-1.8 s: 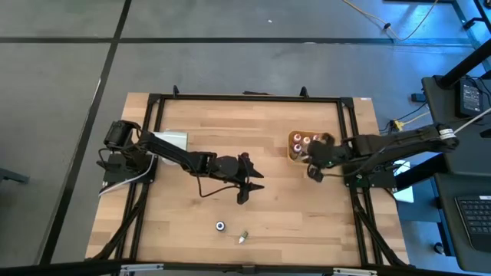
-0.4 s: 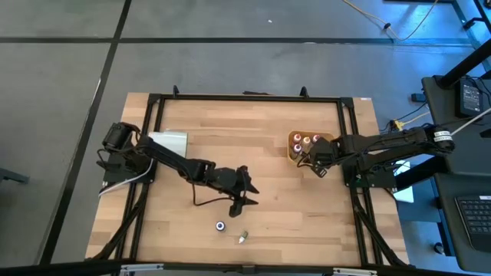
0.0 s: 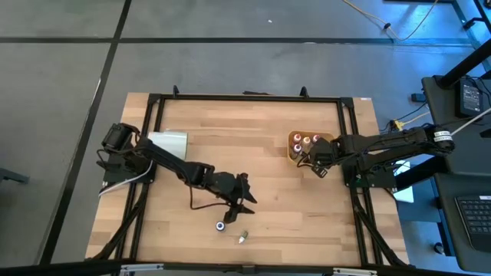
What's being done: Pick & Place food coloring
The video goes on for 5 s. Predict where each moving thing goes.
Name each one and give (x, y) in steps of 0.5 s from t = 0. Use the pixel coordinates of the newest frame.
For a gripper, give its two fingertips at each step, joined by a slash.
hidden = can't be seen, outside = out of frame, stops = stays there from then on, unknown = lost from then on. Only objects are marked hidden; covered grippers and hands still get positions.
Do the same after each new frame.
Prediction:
robot's left gripper: (257, 204)/(255, 213) (257, 203)/(254, 216) (258, 201)/(255, 214) (254, 203)/(255, 216) (252, 220)/(255, 233) (242, 226)/(245, 239) (242, 225)/(246, 238) (241, 225)/(245, 238) (241, 225)/(245, 236) (238, 224)/(239, 229) (241, 223)/(242, 227)
robot's right gripper: (323, 160)/(326, 156) (323, 161)/(325, 158) (323, 161)/(326, 158) (321, 161)/(326, 157) (317, 161)/(321, 156) (312, 160)/(317, 156) stops

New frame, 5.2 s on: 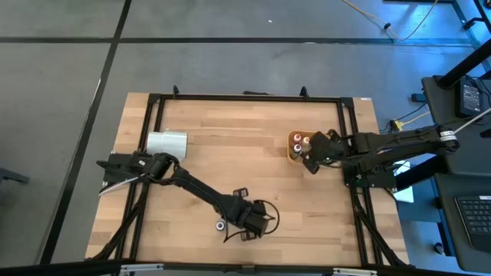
small green food coloring bottle: hidden hidden hidden hidden hidden (274, 212) (274, 212) (275, 212) (285, 193) hidden hidden
robot's left gripper: (250, 213)/(250, 217) (267, 210)/(267, 214) (265, 210)/(264, 213) (271, 204)/(271, 208) (273, 211)/(273, 214) (274, 213)/(274, 217) (275, 213)/(274, 216) (276, 211)/(275, 217) (274, 203)/(273, 212) (271, 204)/(270, 212) (270, 206)/(269, 215)
robot's right gripper: (307, 153)/(311, 148) (295, 190)/(292, 182) (296, 191)/(294, 183) (282, 209)/(279, 201) (276, 212)/(273, 205) (275, 216)/(271, 209) (274, 214)/(272, 211) (275, 214)/(273, 211) (282, 202)/(281, 199) (309, 154)/(311, 151) (318, 155)/(321, 152)

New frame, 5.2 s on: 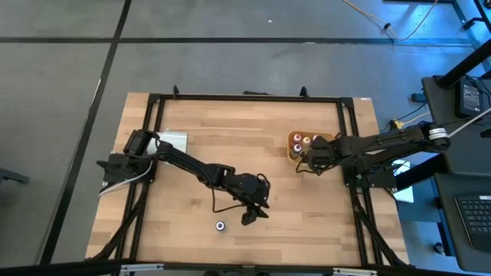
robot's left gripper: (269, 209)/(268, 217) (268, 212)/(267, 221) (269, 212)/(267, 221) (243, 213)/(245, 224) (225, 219)/(228, 229) (221, 224)/(225, 234) (216, 225)/(219, 233) (218, 225)/(220, 231) (233, 214)/(235, 220) (252, 187)/(253, 193) (267, 171)/(267, 177)
robot's right gripper: (322, 154)/(324, 152) (322, 161)/(325, 158) (322, 162)/(326, 156) (320, 158)/(325, 153) (312, 158)/(316, 153) (310, 159)/(314, 153) stops

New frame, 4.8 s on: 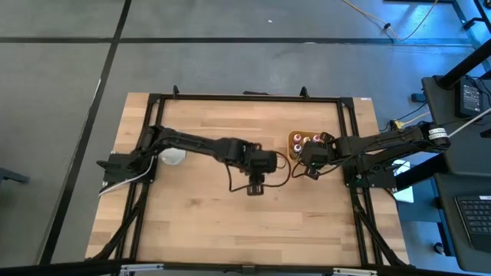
robot's left gripper: (262, 173)/(263, 179) (267, 169)/(267, 175) (269, 168)/(269, 175) (269, 166)/(268, 173) (263, 161)/(262, 169) (253, 162)/(252, 170) (237, 155)/(237, 163) stops
robot's right gripper: (308, 159)/(311, 152) (308, 159)/(311, 152) (306, 159)/(309, 153) (306, 159)/(309, 153) (302, 167)/(304, 161) (288, 169)/(289, 159) (274, 167)/(274, 150) (269, 175)/(267, 162) (267, 178)/(265, 166) stops

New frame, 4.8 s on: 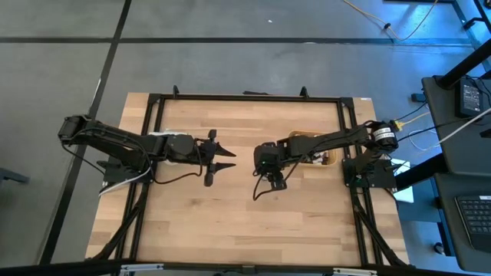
robot's left gripper: (236, 156)/(236, 164) (236, 156)/(236, 164) (236, 156)/(236, 165) (236, 157)/(235, 165) (236, 157)/(235, 165) (236, 157)/(235, 165) (236, 156)/(236, 164) (236, 156)/(236, 164) (236, 156)/(235, 164) (232, 157)/(232, 165) (209, 153)/(208, 160)
robot's right gripper: (267, 178)/(265, 168) (270, 175)/(269, 169) (301, 152)/(302, 146) (303, 156)/(305, 150) (299, 158)/(301, 152) (298, 159)/(299, 153) (296, 158)/(298, 153) (295, 159)/(297, 152) (295, 155)/(297, 146) (302, 159)/(305, 149) (304, 165)/(306, 155)

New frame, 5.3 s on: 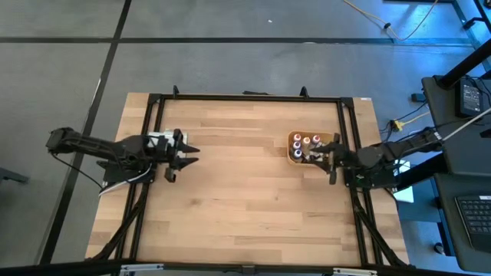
robot's left gripper: (200, 151)/(199, 159) (192, 145)/(191, 152) stops
robot's right gripper: (309, 161)/(310, 151) (315, 158)/(316, 148) (311, 159)/(313, 149) (309, 161)/(311, 150) (311, 175)/(310, 164) (323, 197)/(316, 186) (323, 196)/(316, 186) (324, 196)/(317, 186) stops

